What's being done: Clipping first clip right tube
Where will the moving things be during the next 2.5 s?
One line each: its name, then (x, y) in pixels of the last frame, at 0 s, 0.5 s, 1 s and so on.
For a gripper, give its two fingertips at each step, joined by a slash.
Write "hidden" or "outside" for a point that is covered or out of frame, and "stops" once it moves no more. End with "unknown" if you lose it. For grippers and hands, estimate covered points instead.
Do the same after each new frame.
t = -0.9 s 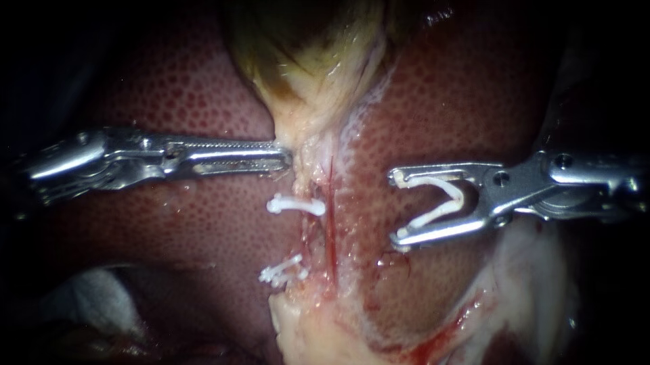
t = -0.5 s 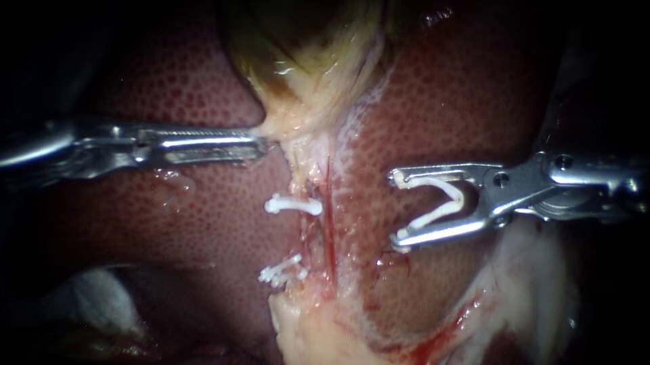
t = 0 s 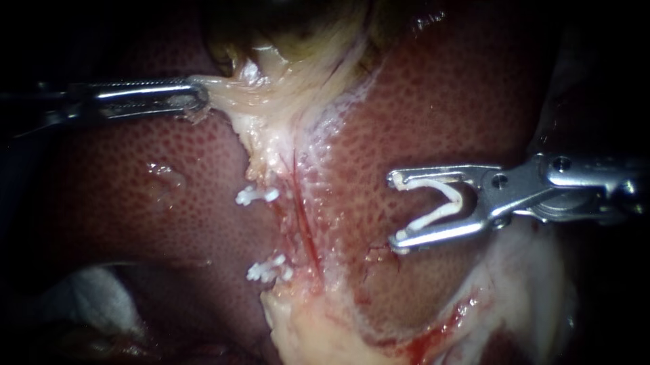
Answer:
white V-shaped surgical clip: (431, 208) (386, 221) (353, 239) (320, 258) (317, 266) (316, 268)
left gripper: (206, 89)/(207, 103) (204, 95)/(205, 109) (206, 100)/(207, 114) (208, 104)/(209, 119) stops
right gripper: (388, 177)/(391, 244) (349, 197)/(346, 257) (322, 217)/(318, 270) (296, 238)/(289, 284) (292, 250)/(288, 292) (291, 268)/(287, 278)

